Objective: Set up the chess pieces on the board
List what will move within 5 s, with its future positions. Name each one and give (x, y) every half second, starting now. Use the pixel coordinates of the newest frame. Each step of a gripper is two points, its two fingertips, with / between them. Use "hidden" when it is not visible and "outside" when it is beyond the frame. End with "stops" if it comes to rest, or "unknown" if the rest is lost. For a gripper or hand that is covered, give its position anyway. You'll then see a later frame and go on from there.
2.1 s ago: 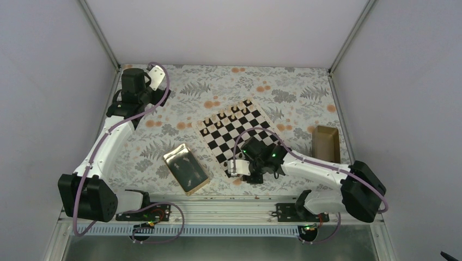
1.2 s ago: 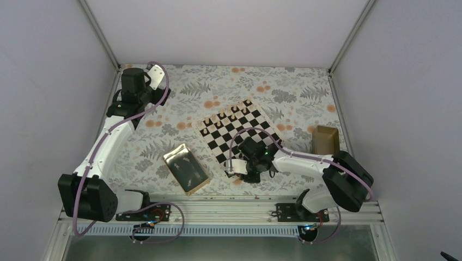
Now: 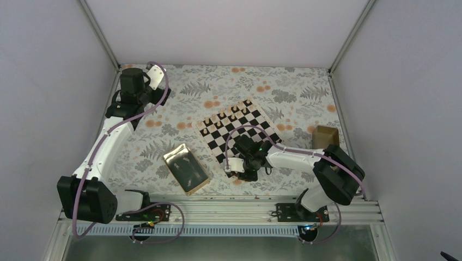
robot's left gripper: (145, 74)/(167, 87) (145, 76)/(167, 88) (146, 76)/(167, 88) (140, 73)/(162, 86) (112, 70)/(138, 82) (93, 73)/(121, 85) (95, 78)/(123, 89) stops
robot's right gripper: (239, 178)/(239, 173) (237, 177)/(237, 173) (238, 178)/(238, 175) (221, 158)/(221, 155) (207, 156)/(205, 154) (193, 165)/(191, 163) (195, 166)/(191, 164) (194, 164)/(184, 157) (200, 152)/(194, 140) (195, 164)/(191, 156) (193, 169)/(190, 162)

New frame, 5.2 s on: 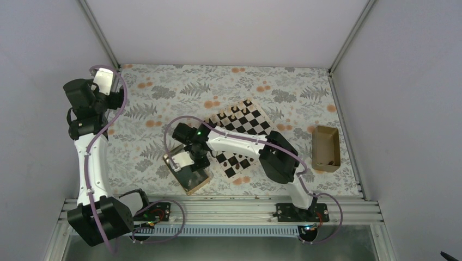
robot's right gripper: (194, 171)/(191, 164) (194, 171)/(191, 165) (194, 170)/(193, 168) (190, 160)/(189, 157) (221, 164)/(220, 161) (232, 167)/(231, 164) (231, 169)/(230, 166) (231, 171)/(231, 168) (230, 172)/(230, 169) (228, 167)/(226, 157) (287, 99)/(294, 89)

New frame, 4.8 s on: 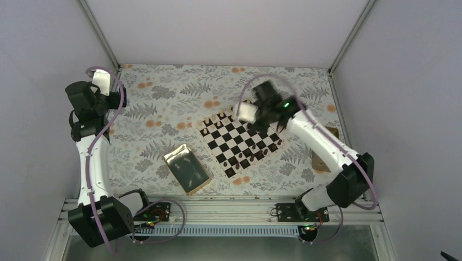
gold tin box: (326, 149) (326, 149) (326, 149) (326, 149) (325, 146) (313, 128) (309, 128) (310, 127) (312, 125) (317, 122) (319, 120)
robot's right gripper: (249, 126)/(251, 114) (322, 119)/(330, 111) (338, 130)/(341, 127) (335, 136)/(336, 136) (324, 130)/(324, 130) (305, 112)/(306, 112) (298, 119)/(299, 119) (298, 138)/(299, 138) (306, 141)/(306, 141) (327, 136)/(327, 136) (314, 108)/(315, 108)

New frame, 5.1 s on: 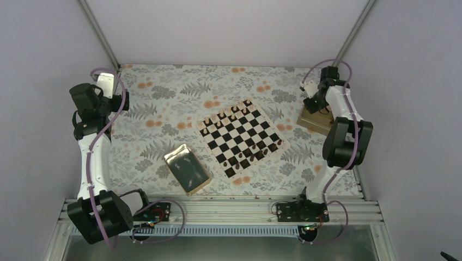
gold tin box: (319, 120) (318, 123) (314, 130) (313, 134) (313, 134) (313, 134) (318, 143) (321, 148) stops
robot's right gripper: (310, 108)/(310, 108) (303, 118)/(303, 118) (301, 137)/(301, 137) (323, 160)/(324, 160) (319, 130)/(320, 130) (293, 119)/(294, 119) (297, 140)/(297, 139) (311, 157)/(311, 157) (319, 140)/(325, 136) (323, 139)/(328, 133) (319, 139)/(324, 133)

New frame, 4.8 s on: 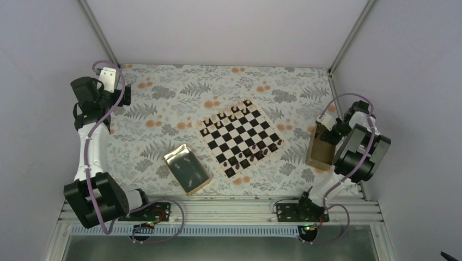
dark chess pawn: (318, 135) (318, 135) hidden hidden hidden hidden hidden (268, 139) stops
robot's right gripper: (321, 139)/(326, 133) (319, 137)/(324, 131) (314, 136)/(318, 131) (317, 134)/(318, 132) (317, 119)/(318, 117) (279, 126)/(279, 124) (268, 138)/(268, 136) (267, 138)/(268, 137) (267, 140)/(268, 137) (273, 129)/(276, 122) (326, 126)/(334, 121)

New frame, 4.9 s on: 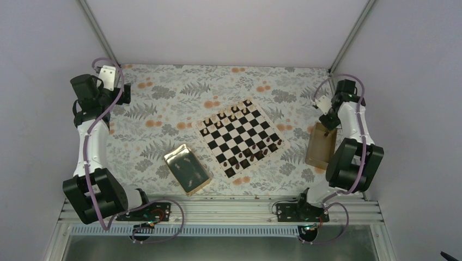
robot's right gripper: (325, 125)/(333, 119) (327, 132)/(334, 127) (325, 137)/(332, 133) (324, 136)/(331, 132) (322, 138)/(327, 135) (322, 137)/(324, 136) (322, 116)/(324, 115) (283, 120)/(284, 119) (274, 133)/(275, 131) (275, 138)/(276, 136) (275, 138)/(277, 136)

